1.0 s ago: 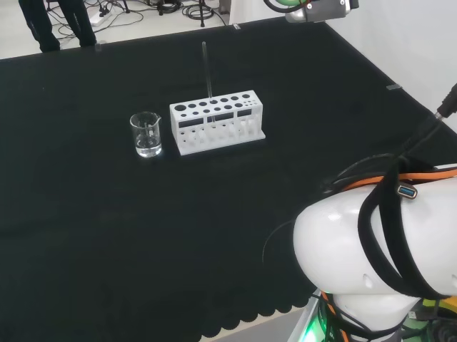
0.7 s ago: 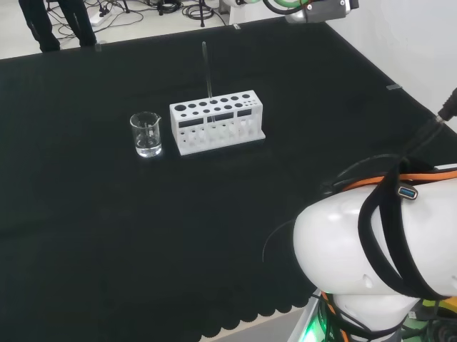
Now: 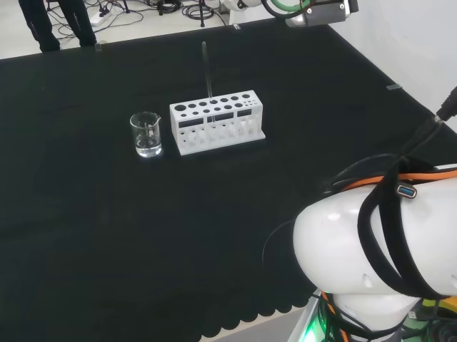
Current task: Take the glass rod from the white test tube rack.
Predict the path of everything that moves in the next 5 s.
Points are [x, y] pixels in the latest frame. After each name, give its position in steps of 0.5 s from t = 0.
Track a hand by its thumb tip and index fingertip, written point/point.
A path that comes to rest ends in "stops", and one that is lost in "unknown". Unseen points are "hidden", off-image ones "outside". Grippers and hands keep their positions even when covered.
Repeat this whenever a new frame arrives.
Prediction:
white robot hand: [226, 6]/[221, 7] [223, 7]/[217, 9] [212, 4]/[208, 2] outside outside outside outside outside [199, 25]/[191, 27] [199, 37]/[192, 39] [200, 46]/[193, 48]

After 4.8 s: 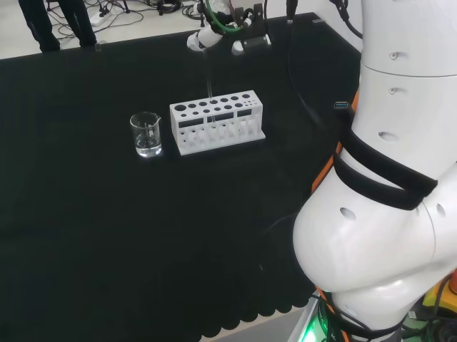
glass rod: [209, 86] [209, 86] [209, 86] [209, 86] [209, 86] [210, 86] [211, 86] [211, 84] [212, 76] [212, 69] [212, 64]
white robot hand: [199, 44]/[192, 46] [201, 48]/[194, 51] [201, 51]/[194, 55] [201, 55]/[194, 59] [204, 58]/[198, 62] [206, 58]/[201, 60] [208, 57]/[203, 60] [210, 55]/[204, 58] [210, 48]/[204, 50] [209, 40]/[203, 41] [208, 36]/[203, 36]

